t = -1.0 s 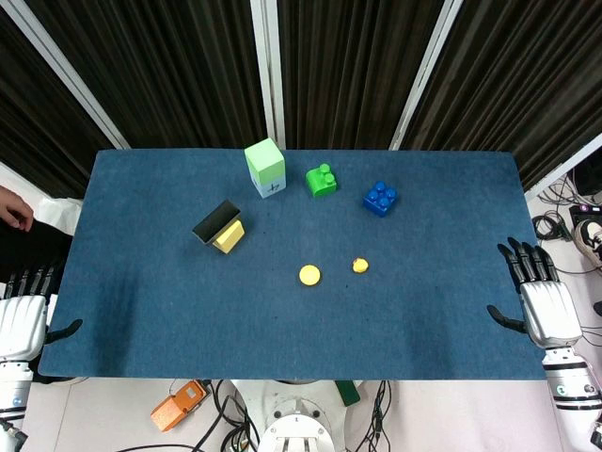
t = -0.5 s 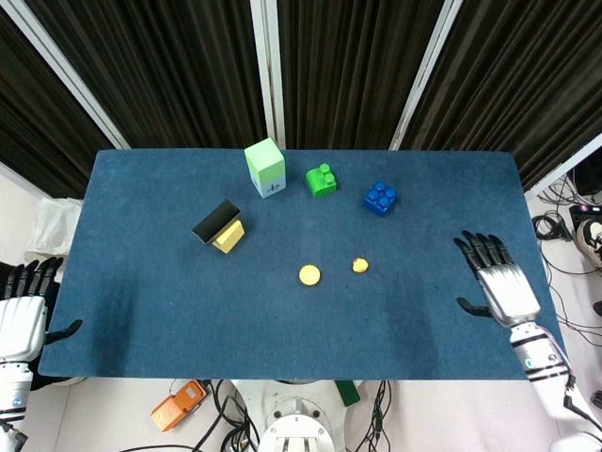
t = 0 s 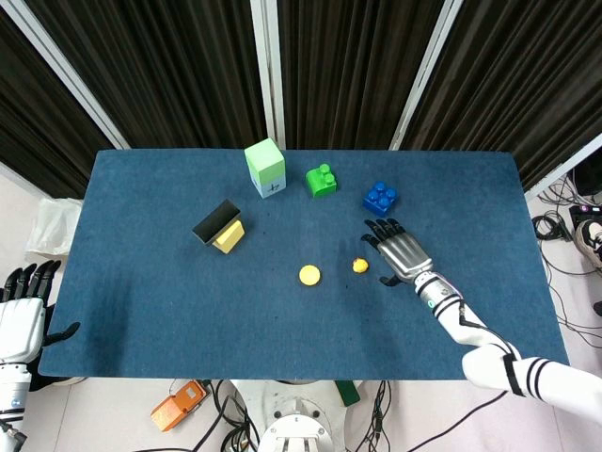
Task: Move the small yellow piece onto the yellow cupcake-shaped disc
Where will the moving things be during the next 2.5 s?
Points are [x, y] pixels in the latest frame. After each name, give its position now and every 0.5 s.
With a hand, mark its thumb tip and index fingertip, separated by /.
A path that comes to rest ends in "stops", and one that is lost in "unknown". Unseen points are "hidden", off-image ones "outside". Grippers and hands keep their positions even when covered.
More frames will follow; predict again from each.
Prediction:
small yellow piece: [360, 266] [359, 265] [349, 264] [314, 268] [309, 274] [309, 274]
left robot hand: [79, 324]/[59, 262] [77, 325]/[57, 264] [74, 328]/[53, 268] [71, 331]/[48, 269] [69, 332]/[46, 271] [72, 327]/[50, 266]
right robot hand: [381, 279]/[362, 237] [363, 277]/[353, 250] [351, 273]/[344, 255] [316, 278]/[308, 261] [314, 282]/[302, 263] [351, 256]/[332, 212]

